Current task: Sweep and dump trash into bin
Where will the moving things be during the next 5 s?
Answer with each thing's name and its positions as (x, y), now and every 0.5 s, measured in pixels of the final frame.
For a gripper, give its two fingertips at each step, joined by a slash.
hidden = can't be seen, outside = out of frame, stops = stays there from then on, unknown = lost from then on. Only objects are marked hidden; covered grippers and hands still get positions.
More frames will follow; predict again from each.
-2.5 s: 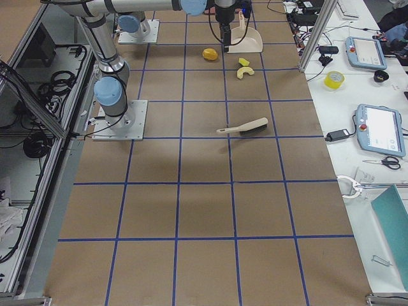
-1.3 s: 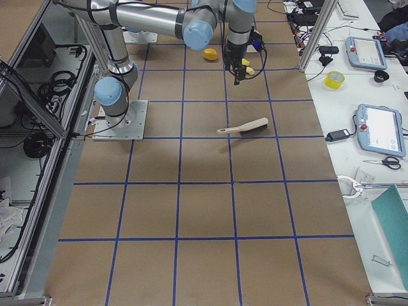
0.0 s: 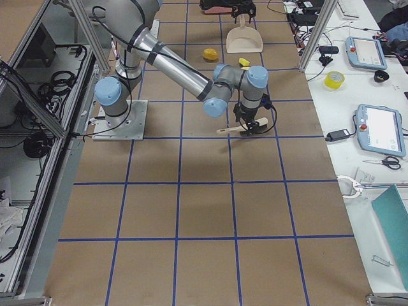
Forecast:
beige hand brush with black bristles: (247, 128) (247, 128) (247, 128) (247, 128) (252, 123) (256, 116) (255, 100) (250, 88) (246, 79) (244, 71) (243, 62)
yellow-green sponge piece: (244, 62) (244, 62) (244, 62) (244, 62) (244, 62) (244, 62) hidden (244, 62) (244, 62) (244, 59) (244, 53)
robot's left gripper: (248, 24)/(236, 25) (247, 28)/(234, 28) (247, 30)/(235, 30) (246, 32)/(236, 32) (241, 33)/(240, 33) (241, 33)/(240, 33) stops
robot's right gripper: (238, 122)/(248, 135) (234, 124)/(243, 138) (229, 126)/(237, 138) (228, 131)/(231, 137) (231, 129)/(233, 133) (237, 118)/(239, 122) (237, 101)/(238, 104) (232, 87)/(233, 90) (227, 77)/(227, 80) (228, 68)/(228, 71) (229, 57)/(228, 60)

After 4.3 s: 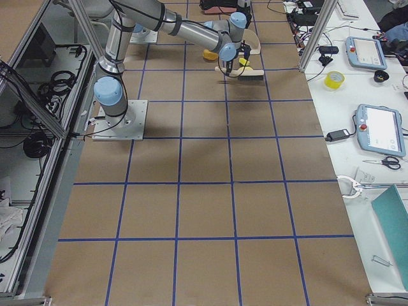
beige hand brush with black bristles: (244, 74) (243, 65) (243, 57) (242, 51) (241, 52) (240, 54) (238, 55) (223, 56) (213, 56) (208, 57) (209, 51)
beige dustpan: (244, 40) (243, 40) (243, 40) (242, 40) (238, 39) (234, 39) (229, 38) (224, 37) (220, 37) stops
yellow-green sponge piece: (244, 62) (244, 55) (245, 48) (244, 42) (241, 40) (237, 39) (234, 37) (227, 35) (223, 35) stops
pale yellow curved piece: (245, 69) hidden hidden hidden hidden hidden (232, 44) (226, 43) (223, 42) stops
robot's left gripper: (239, 35)/(237, 35) (238, 35)/(237, 34) (238, 35)/(237, 35) (238, 34)/(237, 34) (238, 34)/(237, 34) (235, 33)/(234, 33) (228, 32)/(227, 32) (220, 30)/(219, 29) (216, 30)/(215, 30) stops
robot's right gripper: (227, 72)/(227, 75) (229, 61)/(229, 64) (227, 53)/(227, 56) (227, 44)/(225, 47) (224, 35)/(223, 38) (225, 37)/(223, 39) (222, 49)/(221, 52) (207, 53)/(206, 56) (195, 47)/(193, 50) (191, 51)/(190, 54) (195, 46)/(193, 49)

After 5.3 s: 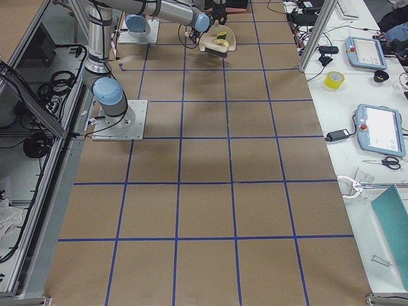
beige hand brush with black bristles: (211, 47) (214, 38) (216, 34) (215, 37) (214, 40) (214, 44) (217, 49) (219, 52) (220, 47) (219, 46) (228, 57)
robot's right gripper: (197, 41)/(195, 43) (198, 31)/(196, 34) (202, 25)/(200, 27) (198, 25)/(195, 27) (195, 31)/(194, 33) (197, 42)/(196, 44) (199, 50)/(199, 52) (203, 51)/(203, 53) (204, 44)/(203, 46) (203, 42)/(202, 44) (205, 46)/(204, 48)

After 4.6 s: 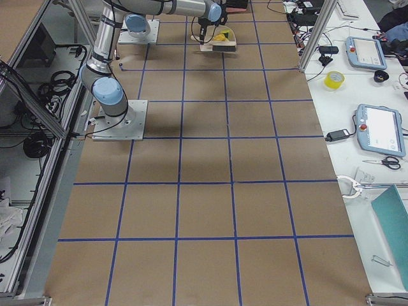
beige hand brush with black bristles: (219, 45) (231, 60) (243, 75) (253, 90) (253, 105) (254, 120) (254, 126) (253, 127) stops
beige dustpan: (218, 37) (220, 31) (222, 24) (223, 19) hidden hidden hidden hidden hidden hidden hidden
robot's left gripper: (216, 31)/(215, 31) (216, 31)/(215, 31) (218, 28)/(217, 28) (221, 15)/(220, 15) (220, 0)/(219, 0) outside outside outside outside outside outside
robot's right gripper: (203, 43)/(202, 45) (207, 47)/(207, 50) (223, 61)/(223, 64) (234, 91)/(234, 94) (235, 118)/(235, 122) (234, 124)/(235, 128) (234, 125)/(234, 129) (233, 126)/(233, 130) (233, 122)/(234, 133) (236, 117)/(238, 132) (238, 105)/(241, 119)

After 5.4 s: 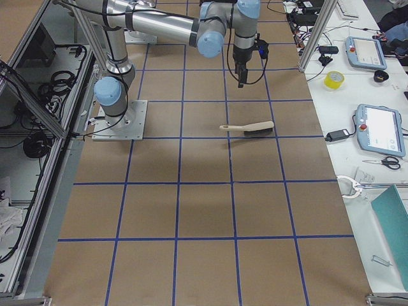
beige dustpan: hidden hidden hidden hidden (244, 34) (243, 37) (242, 39) (243, 41) stops
robot's left gripper: outside outside outside (236, 11)/(235, 11) (242, 26)/(240, 25) (242, 30)/(240, 30) (241, 32)/(240, 32) (244, 30)/(239, 30) (244, 26)/(238, 26) (243, 26)/(237, 26) (245, 23)/(234, 24)
robot's right gripper: (238, 75)/(241, 88) (235, 53)/(239, 65) (230, 46)/(233, 58) (226, 45)/(230, 58) stops

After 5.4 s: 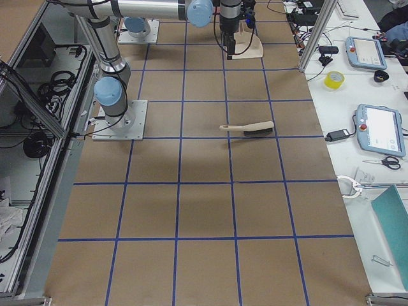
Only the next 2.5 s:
robot's left gripper: (245, 22)/(233, 22) (243, 12)/(231, 14) (236, 5)/(229, 10) outside/(223, 1) outside outside

